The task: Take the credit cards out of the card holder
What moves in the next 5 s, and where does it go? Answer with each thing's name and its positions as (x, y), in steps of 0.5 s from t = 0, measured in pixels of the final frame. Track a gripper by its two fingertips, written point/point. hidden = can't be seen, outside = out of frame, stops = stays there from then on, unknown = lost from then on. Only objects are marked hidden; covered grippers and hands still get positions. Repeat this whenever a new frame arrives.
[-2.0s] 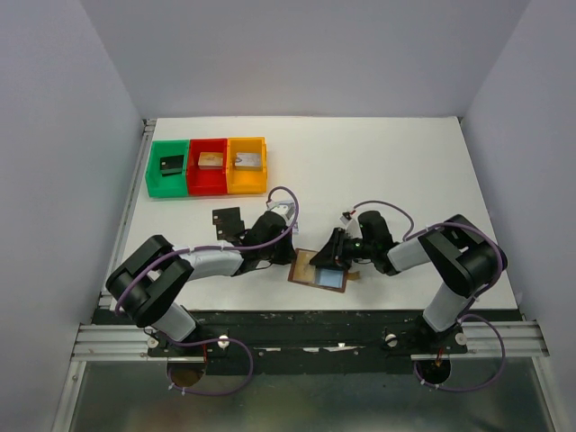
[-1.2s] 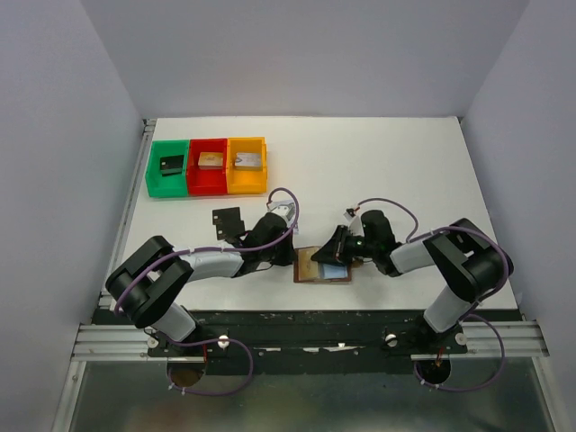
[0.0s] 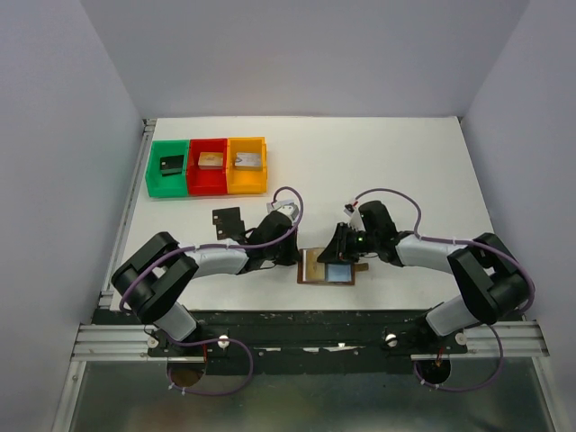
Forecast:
gold credit card: (316, 265) (318, 263) (320, 261) (321, 260) (322, 260) (332, 258) (343, 248) (335, 261) (327, 276) (328, 276) (327, 259)
robot's left gripper: (301, 258)/(301, 258) (301, 258)/(301, 258) (301, 258)/(301, 258) (301, 258)/(301, 258) (301, 258)/(301, 258) (301, 258)/(301, 258) (290, 246)/(313, 251) (282, 224)/(297, 238) (313, 251)/(312, 264) (317, 268)/(316, 271) (316, 256)/(316, 256)
robot's right gripper: (318, 260)/(321, 261) (319, 258)/(322, 259) (322, 255)/(324, 256) (324, 255)/(326, 255) (327, 254)/(327, 254) (339, 253)/(339, 253) (350, 240)/(350, 240) (331, 258)/(331, 258) (329, 267)/(329, 267) (327, 268)/(327, 268) (333, 254)/(343, 243)

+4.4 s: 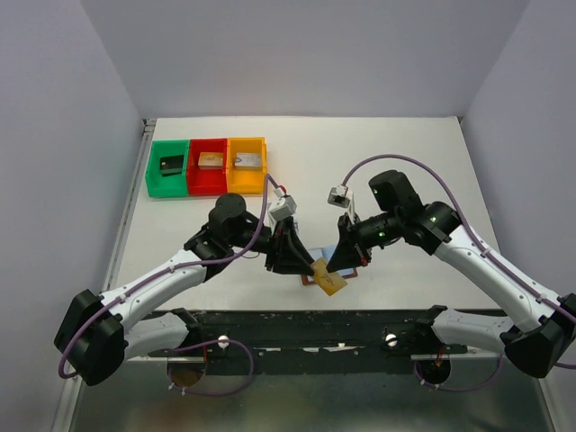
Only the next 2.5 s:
gold credit card: (328, 276) (328, 276) (321, 211) (320, 203) (322, 203) (322, 209)
robot's left gripper: (316, 267)/(315, 271) (318, 270)/(318, 270) (315, 210)/(315, 210) (317, 201)/(317, 201) (317, 201)/(317, 201) (309, 208)/(319, 204)
robot's right gripper: (328, 269)/(328, 269) (327, 268)/(330, 261) (361, 221)/(379, 215) (361, 235)/(379, 231) stops

